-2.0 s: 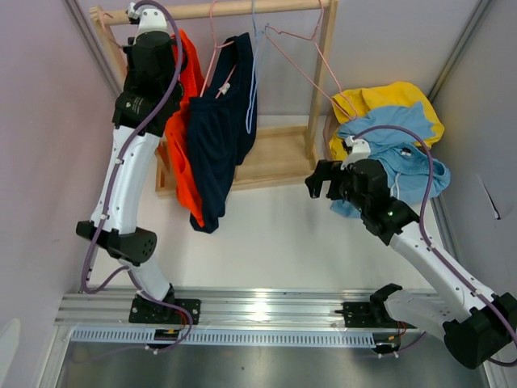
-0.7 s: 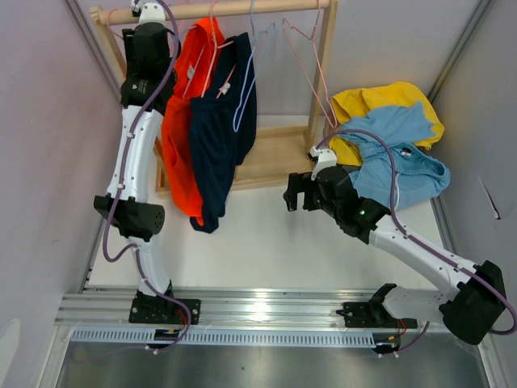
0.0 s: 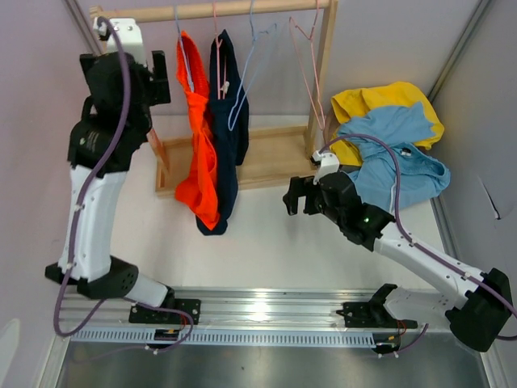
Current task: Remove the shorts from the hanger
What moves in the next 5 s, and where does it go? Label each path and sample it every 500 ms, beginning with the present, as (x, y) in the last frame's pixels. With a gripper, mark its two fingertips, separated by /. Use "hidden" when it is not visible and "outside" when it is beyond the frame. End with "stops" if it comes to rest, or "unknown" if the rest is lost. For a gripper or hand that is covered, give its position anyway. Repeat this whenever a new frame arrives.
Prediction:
navy shorts: (224, 133) (224, 132) (224, 132) (224, 132) (222, 134) (215, 137) (199, 157) (196, 196) (207, 211) (217, 228) (230, 218)
pink wire hanger: (221, 69) (220, 69) (220, 69) (220, 69) (216, 71) (204, 72) (189, 96) (202, 146) (195, 166) (202, 180) (212, 173)
robot's left gripper: (110, 81)/(152, 78) (148, 75)/(175, 75) (205, 79)/(231, 82) (204, 75)/(231, 77) (220, 78)/(220, 78) (204, 75)/(204, 75) (158, 78)/(158, 78) (197, 152)/(197, 152) (182, 175)/(182, 175) (195, 188)/(195, 188) (198, 187)/(198, 187)
robot's right gripper: (284, 197)/(311, 192) (283, 204)/(310, 198) (290, 208)/(317, 202) (291, 210)/(319, 204) (291, 210)/(319, 204) (288, 210)/(315, 204) (282, 196)/(310, 189) (278, 187)/(305, 174) (273, 183)/(299, 168) (275, 177)/(295, 165) (282, 173)/(282, 173)

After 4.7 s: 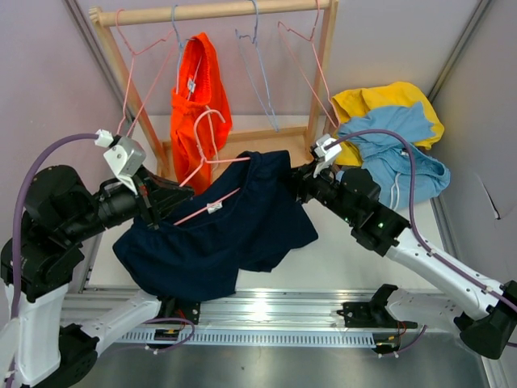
navy shorts: (217, 228) (237, 212) (248, 208) (245, 218) (299, 212) (399, 155) (431, 136) (416, 146) (414, 151) stops
pink wire hanger: (202, 180) (217, 169) (219, 153) (207, 135) (188, 128) (189, 124) (198, 108) (208, 83) (209, 74) (208, 73) (215, 73)
robot's left gripper: (195, 189)/(195, 189) (196, 186)/(196, 186) (198, 185)/(198, 185) (195, 169)/(195, 169) (182, 140)/(182, 140) (174, 148)/(174, 148) (200, 110)/(200, 110) (212, 79)/(212, 79) (220, 77)/(220, 77) (214, 82)/(214, 82) (191, 108)/(221, 110)
robot's right gripper: (279, 175)/(285, 170) (304, 157)/(304, 157) (346, 135)/(346, 135) (329, 163)/(329, 163) (340, 154)/(340, 154) (487, 29)/(487, 29) (409, 67)/(422, 73) (350, 140)/(375, 148) (341, 153)/(368, 159) (339, 154)/(367, 158) (332, 159)/(359, 163)

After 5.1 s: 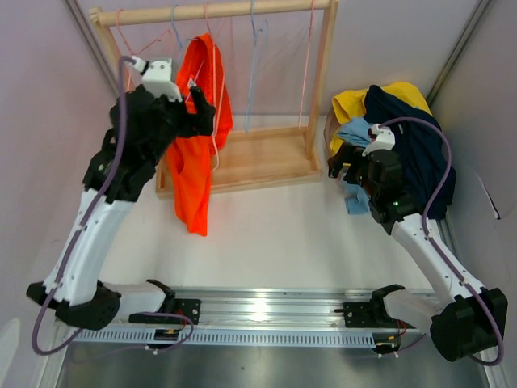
orange shorts: (198, 129) (199, 129) (199, 129) (200, 128) (191, 121) (175, 157) (172, 196) (189, 215) (205, 221) (222, 216) (260, 201)
blue wire hanger: (185, 69) (185, 69) (185, 69) (185, 67) (174, 62) (159, 95) (165, 143) (189, 173) (204, 182) (214, 179) (228, 164)
robot's left gripper: (182, 107)/(214, 108) (169, 80)/(205, 79) (168, 70)/(195, 67) (186, 75)/(186, 75) (174, 61)/(174, 61) (148, 85)/(148, 85) (163, 155)/(163, 155) (192, 186)/(192, 186) (194, 198)/(194, 198) (193, 196)/(193, 196) (203, 188)/(203, 188)
robot's right gripper: (330, 160)/(357, 163) (327, 164)/(355, 167) (329, 170)/(356, 172) (328, 170)/(356, 173) (327, 173)/(355, 175) (321, 174)/(348, 175) (283, 176)/(303, 159) (267, 186)/(284, 165) (263, 188)/(278, 169) (298, 162)/(298, 162) (351, 134)/(351, 134)

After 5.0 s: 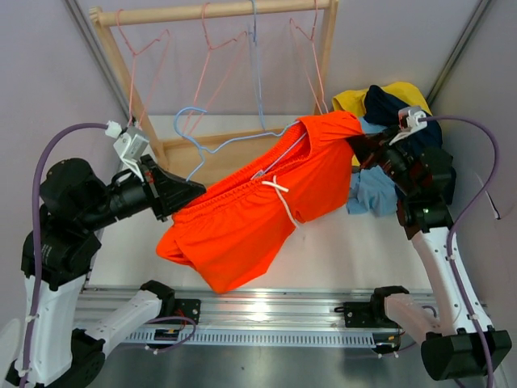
orange shorts: (261, 200) (286, 199) (326, 190) (403, 104) (399, 121) (393, 133) (390, 144) stops
blue wire hanger: (229, 163) (203, 127) (124, 96) (124, 108) (152, 115) (166, 114) (170, 99) (178, 82) (186, 65) (187, 62) (186, 61)
robot's left gripper: (203, 188)/(203, 188) (199, 176)/(199, 176) (138, 126)/(138, 126) (139, 145)/(139, 145) (157, 146)/(157, 146) (168, 142)/(168, 142) (170, 115)/(170, 115) (192, 64)/(192, 64) (189, 68)/(189, 68) (178, 90)/(194, 88) (171, 127)/(203, 127)
robot's right gripper: (351, 134)/(351, 134) (352, 143)/(352, 143) (342, 128)/(342, 128) outside (393, 100)/(393, 100) (385, 135)/(410, 148) (374, 150)/(399, 162) (354, 158)/(379, 166) (353, 160)/(378, 168) (347, 161)/(372, 168) (338, 164)/(364, 170)

